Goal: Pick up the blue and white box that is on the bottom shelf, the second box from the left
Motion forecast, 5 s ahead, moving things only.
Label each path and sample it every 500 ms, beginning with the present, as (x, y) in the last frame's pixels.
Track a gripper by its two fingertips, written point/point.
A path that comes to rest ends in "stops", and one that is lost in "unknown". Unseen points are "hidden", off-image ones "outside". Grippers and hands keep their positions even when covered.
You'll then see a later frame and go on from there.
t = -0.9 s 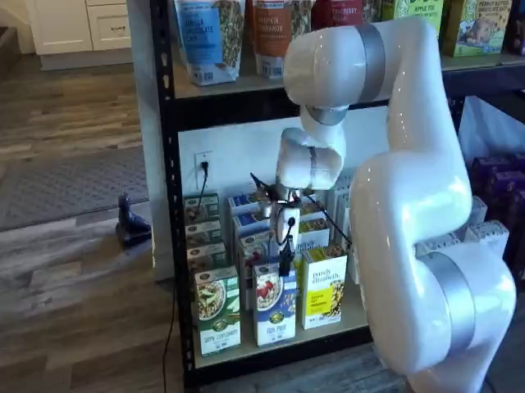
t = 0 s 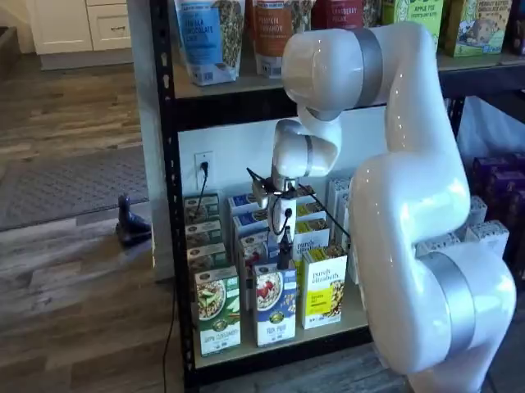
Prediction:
gripper: (282, 269)/(274, 249) (282, 272)/(274, 252) (282, 275)/(274, 255) (282, 279)/(274, 259) (283, 285)/(275, 264) (284, 290)/(275, 269) (284, 293)/(276, 273) (284, 294)/(277, 277) (283, 295)/(279, 281) stops

